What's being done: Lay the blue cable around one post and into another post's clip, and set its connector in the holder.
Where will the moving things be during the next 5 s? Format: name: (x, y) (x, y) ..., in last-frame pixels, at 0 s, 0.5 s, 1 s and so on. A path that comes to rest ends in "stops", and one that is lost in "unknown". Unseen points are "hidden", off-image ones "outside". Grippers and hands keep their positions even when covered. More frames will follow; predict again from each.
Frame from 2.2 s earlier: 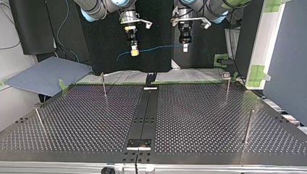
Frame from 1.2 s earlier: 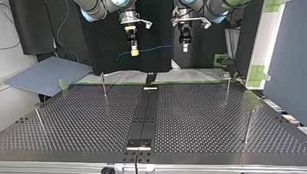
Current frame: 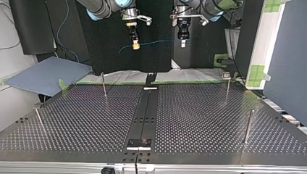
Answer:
blue cable: (153, 43) (153, 43) (153, 41) (154, 45) (157, 51) (158, 57) (163, 63) (169, 68) (181, 75) (197, 83) (213, 91)
robot's left gripper: (183, 46) (183, 46) (181, 47) (183, 51) (190, 53) (198, 59) (209, 72) (224, 79) (247, 90) (272, 106) (292, 118)
robot's right gripper: (136, 46) (136, 46) (137, 45) (137, 48) (136, 54) (135, 62) (130, 66) (130, 72) (139, 76) (156, 79) (159, 90)

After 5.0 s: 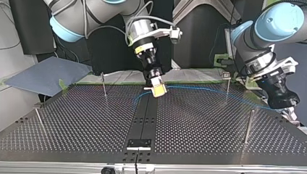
blue cable: (213, 91) (218, 97) (220, 106) (224, 109) (221, 108) (217, 108) (212, 108) (207, 108) (197, 109) (186, 115) (177, 118)
robot's left gripper: (292, 118) (297, 128) (293, 131) (294, 133) (286, 132) (273, 129) (269, 122) (263, 121) (261, 117) (252, 116) (250, 117)
robot's right gripper: (159, 90) (167, 100) (173, 106) (178, 109) (176, 112) (178, 110) (177, 108) (166, 109) (148, 106) (128, 110) (108, 108)

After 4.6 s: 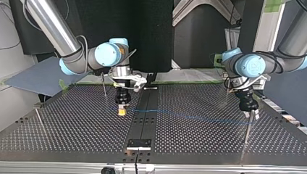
blue cable: (184, 117) (176, 118) (170, 117) (166, 109) (167, 96) (168, 93) (169, 89) (170, 85) (170, 85) (168, 89) (168, 89)
robot's left gripper: (252, 117) (250, 117) (251, 117) (249, 116) (246, 116) (245, 116) (243, 115) (241, 115) (238, 115) (236, 115) (234, 114)
robot's right gripper: (124, 110) (104, 108) (80, 105) (73, 96) (74, 80) (72, 64) (76, 57) (83, 50) (85, 56) (82, 63) (83, 64)

